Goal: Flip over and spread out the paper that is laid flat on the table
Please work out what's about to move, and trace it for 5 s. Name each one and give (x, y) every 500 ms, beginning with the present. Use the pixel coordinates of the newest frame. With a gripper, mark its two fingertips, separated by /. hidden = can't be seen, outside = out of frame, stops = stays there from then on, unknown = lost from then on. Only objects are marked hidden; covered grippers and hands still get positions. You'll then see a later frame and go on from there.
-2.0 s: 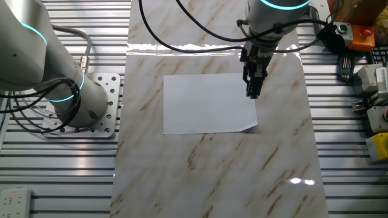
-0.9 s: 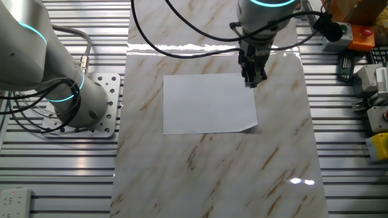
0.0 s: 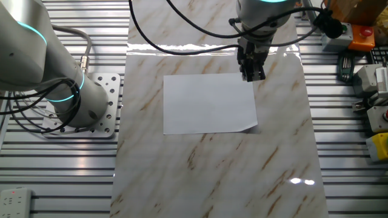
gripper: (246, 78)/(246, 78) (246, 78)/(246, 78) (249, 88)/(249, 88) (252, 105)/(252, 105) (255, 111)/(255, 111) (257, 114)/(257, 114) (262, 116)/(262, 116) (262, 117)/(264, 118) (259, 118)/(264, 122) (258, 120)/(262, 124) (259, 123)/(259, 124)

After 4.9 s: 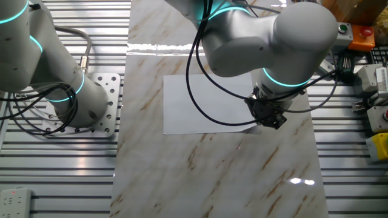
white paper sheet: (209, 104) (209, 104) (209, 104) (209, 104) (210, 104) (211, 106) (211, 113) (211, 128) (213, 144) (219, 157) (225, 163)
gripper: (259, 123)/(259, 123) (257, 122)/(261, 125) (255, 123)/(260, 127) (254, 124)/(258, 128) (256, 126)/(256, 126) (257, 123)/(257, 123) (259, 122)/(259, 122) (268, 121)/(268, 121) (275, 126)/(275, 126) (276, 127)/(276, 127) (289, 119)/(289, 119)

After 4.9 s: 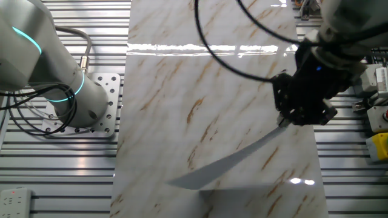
white paper sheet: (223, 165) (234, 153) (242, 143) (239, 140) (235, 138) (235, 138) (231, 137) (228, 137) (224, 138) (221, 137) (219, 137)
gripper: (282, 123)/(282, 123) (294, 115)/(294, 115) (300, 108)/(300, 108) (291, 106)/(291, 106) (284, 108)/(284, 108) (278, 109)/(278, 109) (274, 107)/(274, 107) (268, 103)/(268, 103) (259, 103)/(259, 103) (254, 98)/(254, 98) (248, 97)/(248, 97)

